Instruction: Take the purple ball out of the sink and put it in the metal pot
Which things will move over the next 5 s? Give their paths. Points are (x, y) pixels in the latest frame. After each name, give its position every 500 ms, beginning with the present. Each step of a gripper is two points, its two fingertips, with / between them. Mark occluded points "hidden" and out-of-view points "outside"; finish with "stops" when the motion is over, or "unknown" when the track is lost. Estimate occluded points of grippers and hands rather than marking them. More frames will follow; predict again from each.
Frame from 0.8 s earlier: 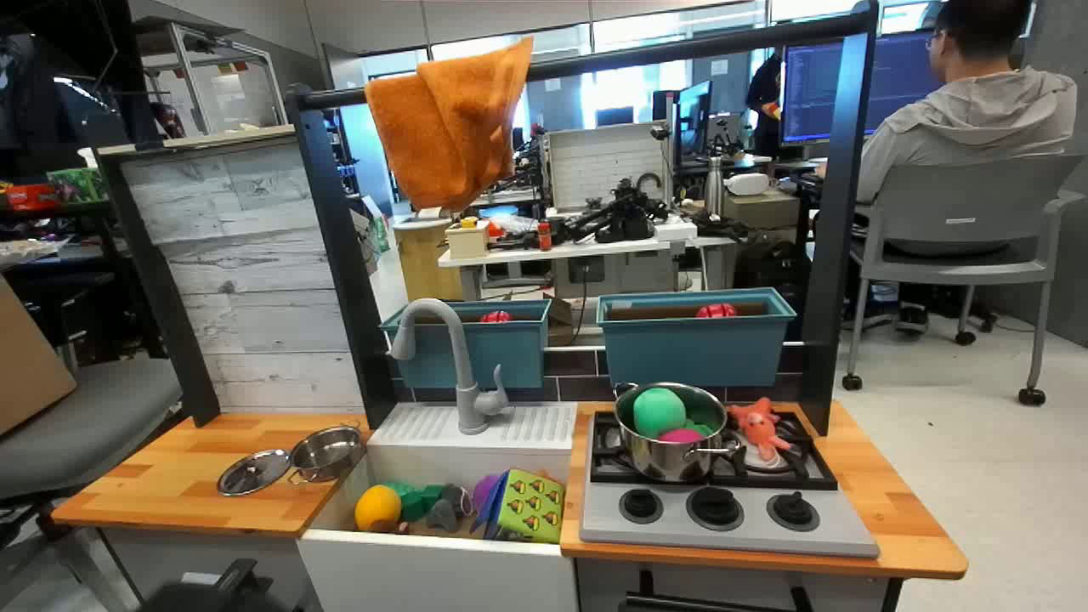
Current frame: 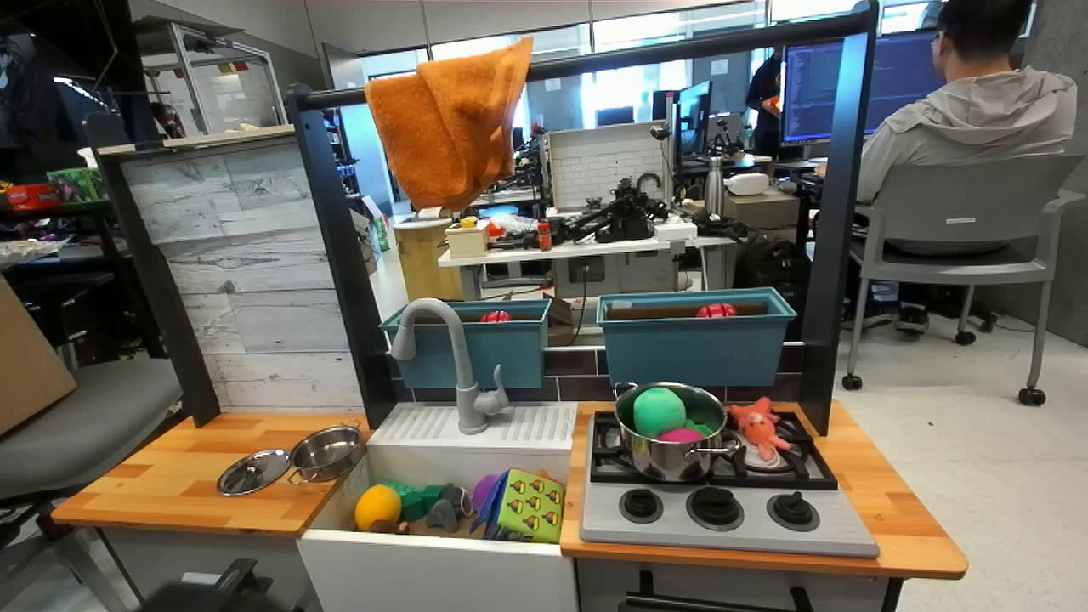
colorful soft cube: (522, 510) (522, 510) (522, 510) (522, 510) (522, 510) (522, 510) (522, 510) (524, 512) (520, 510) (508, 504) (499, 508)
gripper: outside outside (17, 133)/outside (314, 239)/(227, 224) (422, 336)/(352, 327) (484, 399)/(426, 386) (507, 475)/(453, 460) (533, 507)/(478, 497) (527, 489)/(472, 492) (496, 483)/(442, 493) (490, 480)/(436, 492)

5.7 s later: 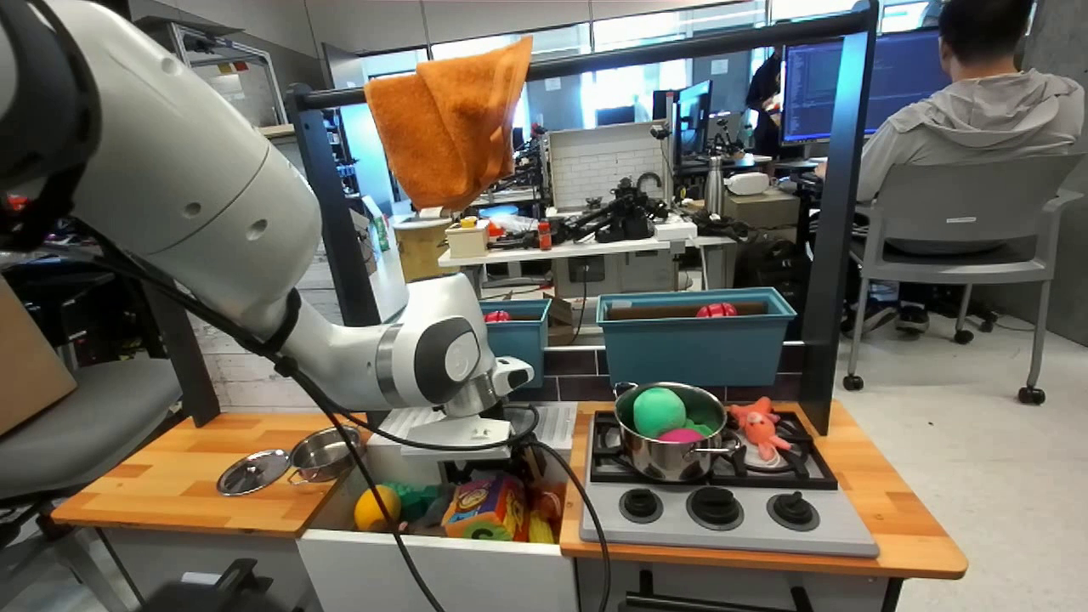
purple ball: hidden hidden hidden hidden (471, 451) (480, 413) hidden hidden (634, 365) (643, 379) (661, 400)
gripper: (530, 500)/(476, 503) (482, 512)/(428, 509) (476, 511)/(447, 509) (474, 503)/(459, 502) (478, 483)/(463, 479) (495, 444)/(479, 441) (496, 358)/(481, 355) (595, 336)/(579, 331) (665, 361)/(650, 353) (653, 398)/(642, 388) (677, 428)/(668, 416)

